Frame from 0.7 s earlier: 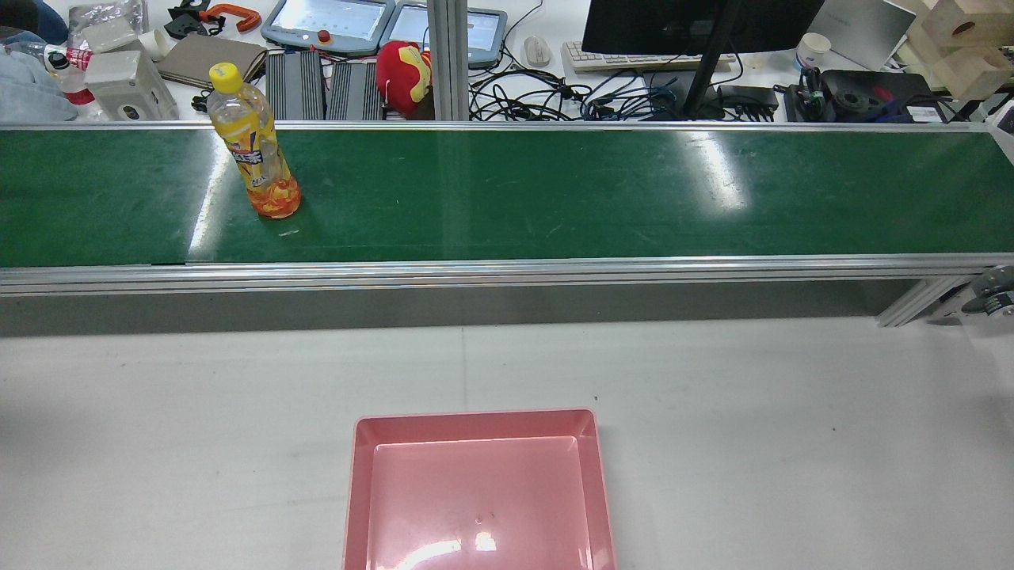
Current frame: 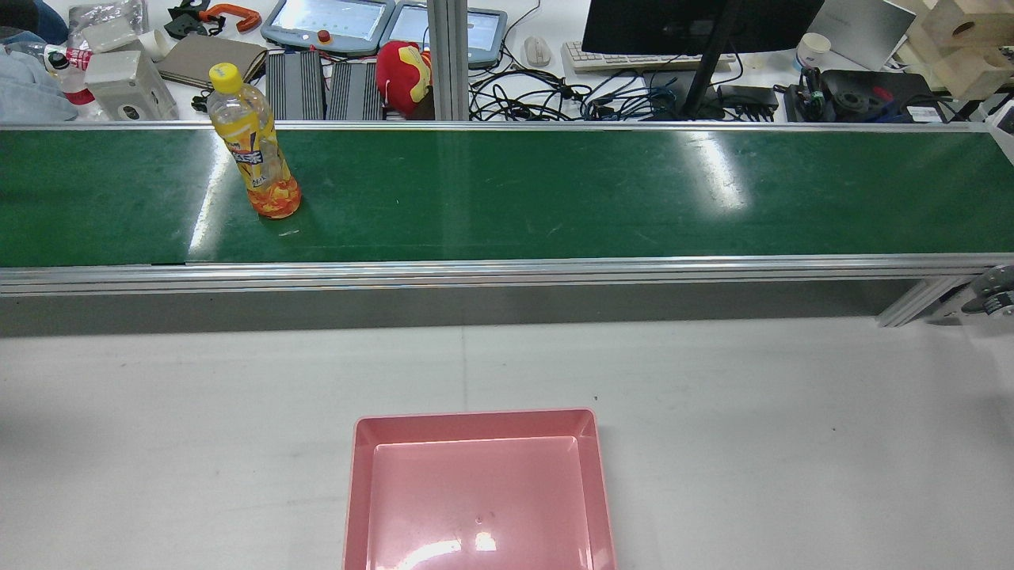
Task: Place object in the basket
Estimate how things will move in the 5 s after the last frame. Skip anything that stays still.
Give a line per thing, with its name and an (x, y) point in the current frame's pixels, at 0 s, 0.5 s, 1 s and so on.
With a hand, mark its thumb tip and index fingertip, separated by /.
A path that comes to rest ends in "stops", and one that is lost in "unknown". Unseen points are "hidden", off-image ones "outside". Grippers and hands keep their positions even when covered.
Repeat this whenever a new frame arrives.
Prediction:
orange drink bottle with yellow cap: (255, 146) (255, 146) (255, 146) (255, 146) (255, 146) (255, 146) (255, 146) (257, 148) (262, 142) (300, 182) (376, 296)
five-fingered robot hand: outside outside (92, 166)/(89, 36) (177, 173)/(180, 48) (223, 171)/(230, 58) (258, 171)/(266, 72) (282, 169)/(288, 97) (294, 147)/(291, 111) (301, 130)/(291, 102) (343, 172)/(335, 142) (422, 293)/(419, 257)

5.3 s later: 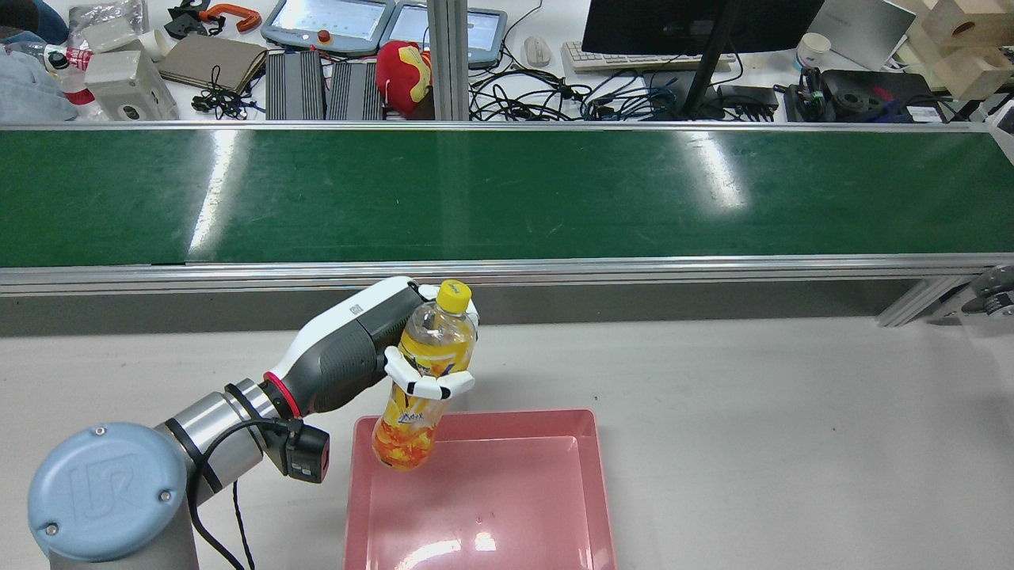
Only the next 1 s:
orange drink bottle with yellow cap: (425, 378) (446, 425) (506, 439)
five-fingered robot hand: (472, 382)/(474, 339) (487, 441)/(502, 402) (470, 477)/(498, 387)

